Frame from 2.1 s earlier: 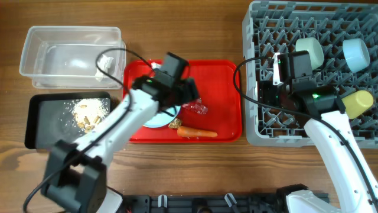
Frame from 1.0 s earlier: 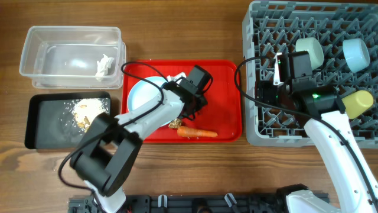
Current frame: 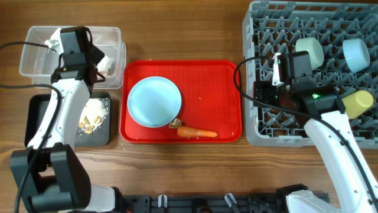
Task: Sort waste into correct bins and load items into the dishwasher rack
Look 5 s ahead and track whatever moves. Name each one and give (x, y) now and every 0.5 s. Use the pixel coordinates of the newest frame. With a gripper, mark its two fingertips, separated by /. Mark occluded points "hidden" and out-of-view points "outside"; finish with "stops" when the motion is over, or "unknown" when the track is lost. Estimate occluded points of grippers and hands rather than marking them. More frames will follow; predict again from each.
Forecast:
light blue plate: (154, 102) (154, 102) (154, 102) (155, 102) (162, 96) (187, 72) (281, 39) (295, 43) (272, 53) (266, 54) (266, 54)
robot's left gripper: (80, 58)/(89, 49) (113, 90)/(128, 81) (104, 118)/(123, 105) (94, 120)/(113, 104) (94, 120)/(113, 104) (94, 120)/(113, 104) (94, 118)/(113, 102) (94, 118)/(113, 102) (94, 118)/(113, 102) (97, 118)/(116, 101) (133, 118)/(161, 107)
robot's right gripper: (256, 91)/(283, 90) (254, 90)/(280, 89) (182, 93)/(202, 84) (176, 99)/(189, 98) (184, 97)/(184, 97) (210, 69)/(210, 69) (321, 40)/(321, 40) (314, 52)/(315, 52) (269, 56)/(281, 54) (263, 60)/(290, 57) (275, 82)/(305, 84)

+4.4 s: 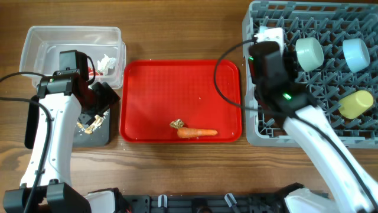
brown food scrap: (177, 124) (177, 124) (177, 124) (178, 124) (162, 115) hidden hidden (61, 141) stops
robot's left gripper: (95, 118)/(114, 101) (126, 116)/(152, 103) (163, 123)/(190, 116) (173, 126)/(185, 123) (166, 121)/(175, 117) (103, 102)/(111, 95) (54, 123)/(59, 115) (56, 134)/(63, 120) (119, 91)/(143, 84) (185, 118)/(202, 136) (186, 121)/(201, 141)
robot's right gripper: (263, 56)/(287, 54) (273, 80)/(304, 82) (271, 84)/(299, 86) (271, 84)/(299, 86) (271, 84)/(299, 86) (271, 84)/(299, 86) (271, 84)/(299, 86) (271, 84)/(299, 86) (271, 84)/(299, 87) (302, 91)/(330, 107) (301, 91)/(329, 107)

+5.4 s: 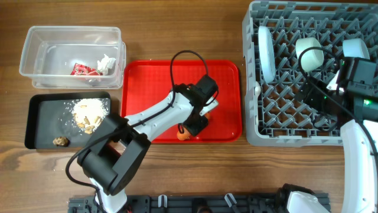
orange carrot: (193, 127) (177, 112) (160, 98) (83, 102) (54, 118) (57, 125) stops
robot's left gripper: (186, 118)/(197, 130) (186, 124)/(190, 128) (165, 100)/(170, 102) (75, 97)/(80, 93) (47, 120)/(51, 114) (55, 131)/(62, 119) (59, 105)/(72, 89) (119, 112)/(148, 107) (95, 118)/(129, 115) (92, 135)/(127, 134) (94, 143)/(128, 141)
robot's right gripper: (301, 90)/(329, 107) (301, 90)/(329, 107) (301, 90)/(329, 106) (301, 90)/(330, 106) (301, 90)/(329, 106) (301, 90)/(329, 106) (293, 86)/(321, 100) (254, 98)/(281, 101) (272, 106)/(306, 104) (274, 112)/(308, 110) (274, 112)/(308, 110)

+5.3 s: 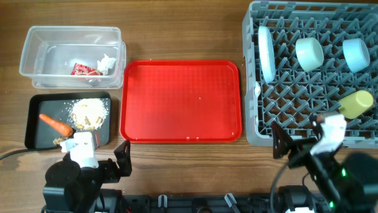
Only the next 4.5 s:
robot's left gripper: (94, 143)/(128, 141) (94, 143)/(128, 141) (94, 143)/(128, 141) (94, 143)/(128, 141) (94, 143)/(128, 141) (96, 125)/(128, 124) (102, 112)/(132, 112) stops
robot's right gripper: (274, 123)/(309, 117) (277, 107)/(312, 102) (270, 108)/(301, 107) stops

